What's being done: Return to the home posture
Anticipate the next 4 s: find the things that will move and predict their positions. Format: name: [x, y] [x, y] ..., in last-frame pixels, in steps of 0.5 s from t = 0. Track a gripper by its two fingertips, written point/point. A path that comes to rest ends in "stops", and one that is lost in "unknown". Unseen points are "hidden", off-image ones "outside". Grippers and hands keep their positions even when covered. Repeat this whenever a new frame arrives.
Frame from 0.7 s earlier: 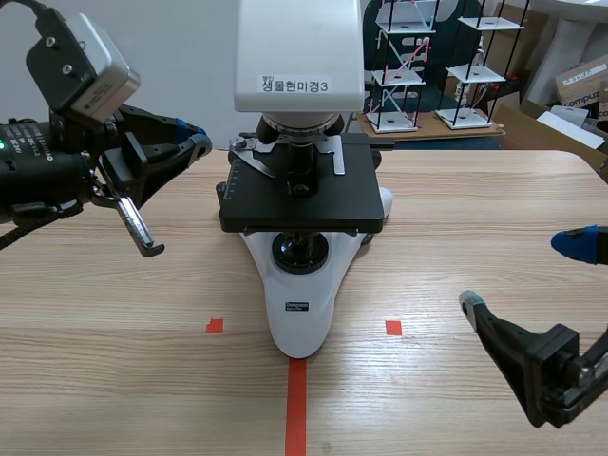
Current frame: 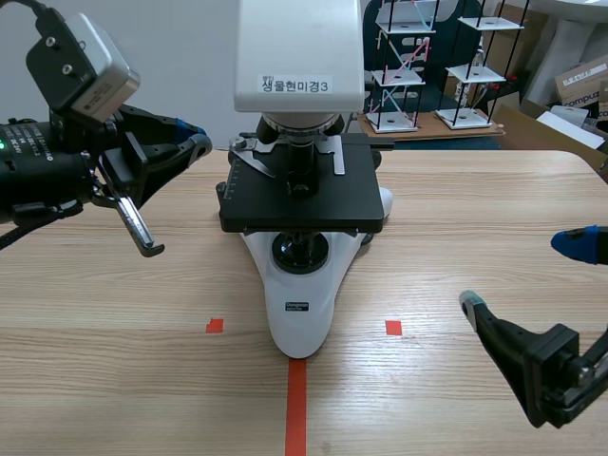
robot's left gripper: [202, 141]/[202, 141] [202, 142]/[202, 142] [122, 196]/[122, 196] [27, 248]/[81, 293] outside/[92, 308] outside/[90, 307] outside/[93, 312] stops

